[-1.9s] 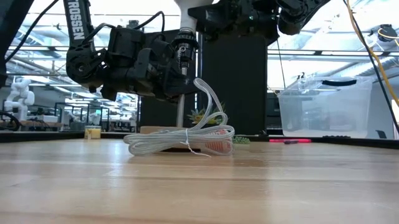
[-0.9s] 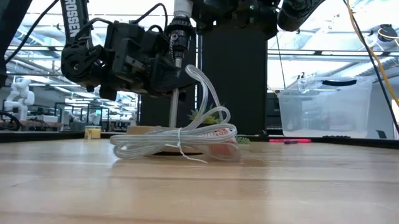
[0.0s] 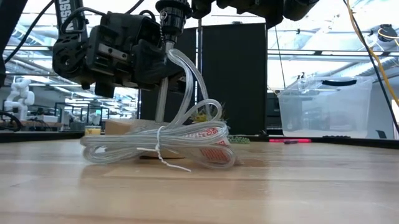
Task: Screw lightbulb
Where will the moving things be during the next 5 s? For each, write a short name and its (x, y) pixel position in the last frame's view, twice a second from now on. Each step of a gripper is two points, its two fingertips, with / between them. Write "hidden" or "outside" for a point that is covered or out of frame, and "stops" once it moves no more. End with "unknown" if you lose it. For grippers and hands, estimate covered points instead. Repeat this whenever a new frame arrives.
white light bulb: hidden hidden (173, 0) (182, 0) (189, 1) (189, 3) (190, 3) (188, 2) (185, 1) stops
lamp with round wooden base: (161, 77) (164, 79) (167, 82) (176, 86) (184, 89) (185, 91) (185, 91) (184, 89) (180, 86) (172, 82) (171, 82)
bundled clear power cord: (163, 132) (162, 133) (161, 134) (168, 134) (199, 132) (212, 131) (214, 131) (216, 131) (220, 131) (225, 132) (226, 132)
robot's left gripper: (188, 79)/(186, 79) (190, 82)/(188, 81) (194, 85)/(192, 84) (203, 90)/(202, 90) (207, 98)/(207, 97) (206, 100)/(206, 99) (205, 100)/(206, 100) (207, 99)/(207, 98) (204, 95)/(203, 95) (196, 89)/(195, 89) (197, 90)/(196, 89)
robot's right gripper: outside outside outside (199, 35)/(196, 46) (200, 15)/(207, 28) (189, 9)/(197, 26) (176, 6)/(187, 20) (174, 6)/(180, 16) outside/(174, 5) outside outside

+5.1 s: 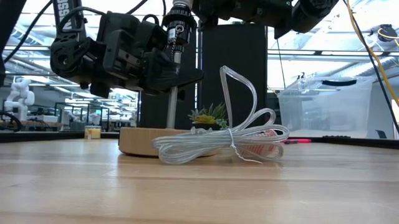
white light bulb: (184, 0) (185, 0) (189, 1) (190, 1) (189, 1) (186, 1) (180, 0) (180, 0) (186, 0) (198, 5) (208, 44)
lamp with round wooden base: (171, 82) (176, 84) (182, 87) (185, 89) (185, 89) (184, 88) (179, 85) (170, 82) (167, 82) (173, 82) (173, 83)
robot's left gripper: (198, 92)/(197, 91) (202, 94)/(201, 94) (206, 99)/(206, 98) (207, 100)/(207, 99) (207, 100)/(207, 99) (207, 100)/(207, 99) (202, 92)/(201, 91) (194, 86)/(193, 85) (193, 85)/(191, 84) (200, 91)/(199, 90) (203, 82)/(201, 81)
robot's right gripper: outside outside (204, 3)/(197, 19) (182, 8)/(195, 19) (174, 11)/(190, 23) (172, 6)/(181, 12) outside/(171, 7) outside outside (190, 1)/(187, 10) (205, 58)/(203, 64)

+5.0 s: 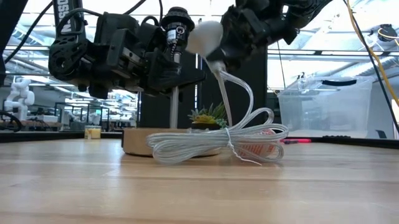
white light bulb: (208, 44) (220, 70) (232, 101) (232, 119) (231, 121) stops
robot's left gripper: (203, 82)/(201, 81) (207, 64)/(199, 54) (165, 66)/(154, 53) (133, 60)/(127, 50) (133, 52)/(127, 40) (127, 46)/(122, 38) (109, 47)/(108, 46) (101, 59)/(101, 59) (98, 60)/(98, 60) stops
robot's right gripper: (205, 58)/(203, 64) (224, 89)/(222, 94) (242, 118)/(240, 124) (248, 144)/(247, 150) (247, 144)/(246, 151) (241, 91)/(239, 97) (264, 63)/(264, 63) (288, 63)/(288, 63) (307, 60)/(307, 60) stops

